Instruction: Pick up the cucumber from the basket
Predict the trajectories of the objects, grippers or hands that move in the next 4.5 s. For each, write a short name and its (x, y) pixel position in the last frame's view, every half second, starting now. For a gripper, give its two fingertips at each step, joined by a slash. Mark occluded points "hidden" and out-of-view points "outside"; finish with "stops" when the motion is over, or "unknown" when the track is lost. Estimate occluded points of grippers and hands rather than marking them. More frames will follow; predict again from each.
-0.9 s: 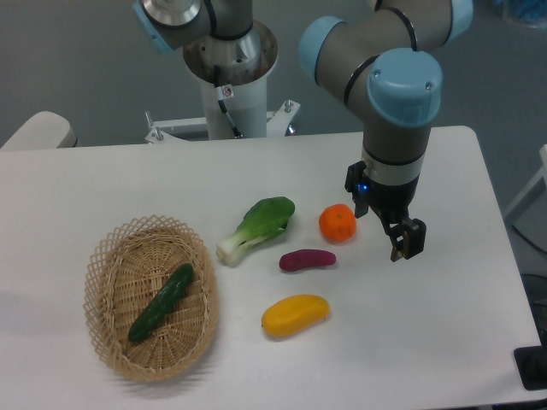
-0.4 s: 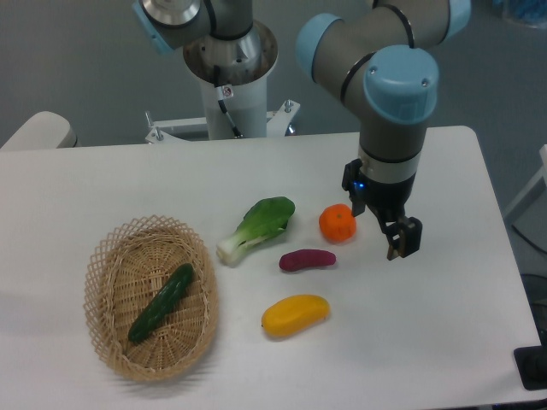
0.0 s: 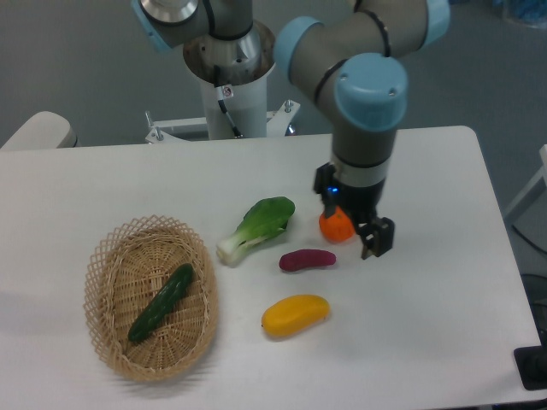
green cucumber: (161, 303) (161, 303) (161, 303) (161, 303) (161, 303) (160, 303) (159, 303) (166, 305) (212, 306) (288, 296)
gripper: (367, 252)/(332, 214) (293, 264)/(250, 236) (224, 277)/(181, 252) (198, 288)/(155, 268) (184, 301)/(147, 278) (183, 298)/(149, 275) (174, 297)/(159, 287) (175, 297)/(165, 290) (225, 300)/(214, 292) (333, 283)/(322, 273)

